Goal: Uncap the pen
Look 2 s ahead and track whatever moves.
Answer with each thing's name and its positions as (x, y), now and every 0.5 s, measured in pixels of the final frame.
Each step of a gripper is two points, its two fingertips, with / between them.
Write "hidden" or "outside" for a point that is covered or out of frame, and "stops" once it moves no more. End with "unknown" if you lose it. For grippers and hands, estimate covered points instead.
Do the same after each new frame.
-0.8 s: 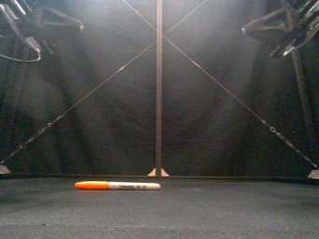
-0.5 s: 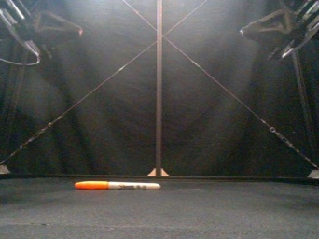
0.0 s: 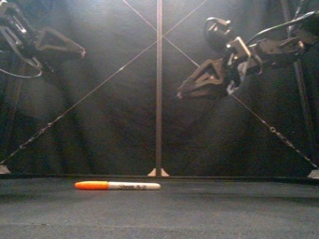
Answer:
marker pen with orange cap: (118, 186) (118, 186) (119, 185) (132, 165) (141, 150)
robot's left gripper: (80, 62)/(74, 54) (84, 85)/(73, 70) (79, 104)/(68, 91) (97, 114)/(89, 105) (109, 132)/(102, 126)
robot's right gripper: (175, 88)/(174, 101) (143, 145)/(146, 149) (144, 169)/(147, 170) (163, 144)/(164, 146) (164, 137)/(164, 139)

